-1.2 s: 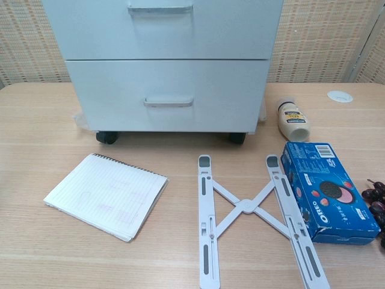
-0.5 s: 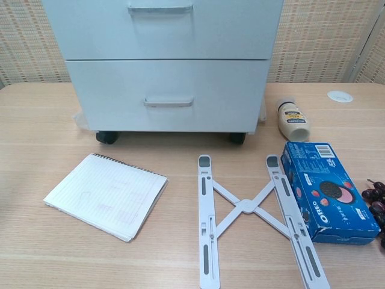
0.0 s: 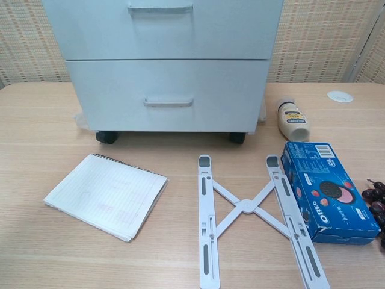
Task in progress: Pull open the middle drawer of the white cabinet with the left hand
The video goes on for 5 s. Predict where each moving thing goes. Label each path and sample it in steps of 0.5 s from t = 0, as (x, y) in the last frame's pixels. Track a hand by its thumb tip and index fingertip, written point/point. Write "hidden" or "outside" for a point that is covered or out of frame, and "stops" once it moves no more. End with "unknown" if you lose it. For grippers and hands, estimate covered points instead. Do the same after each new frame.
white cabinet middle drawer: (165, 25) (165, 25) (165, 25) (165, 25) (163, 27) (161, 30) (159, 33) (158, 36) (156, 39) (155, 42) (154, 45)
left robot hand: outside (81, 13)/(88, 0) (126, 4)/(141, 0) (134, 10)/(155, 6) (132, 16)/(152, 11) (126, 19)/(148, 14) (120, 21)/(143, 17) (118, 24)/(144, 22) (111, 28)/(140, 26) (99, 35)/(131, 30) (87, 39)/(124, 35)

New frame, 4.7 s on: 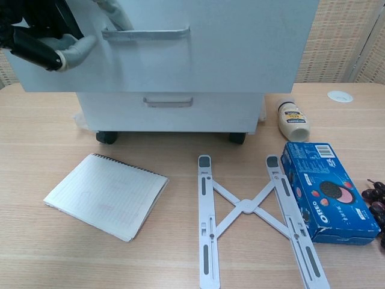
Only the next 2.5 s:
left robot hand: (94, 39)/(128, 33) (82, 39)/(121, 36) (69, 6)/(108, 6) (12, 0)/(51, 0) outside outside

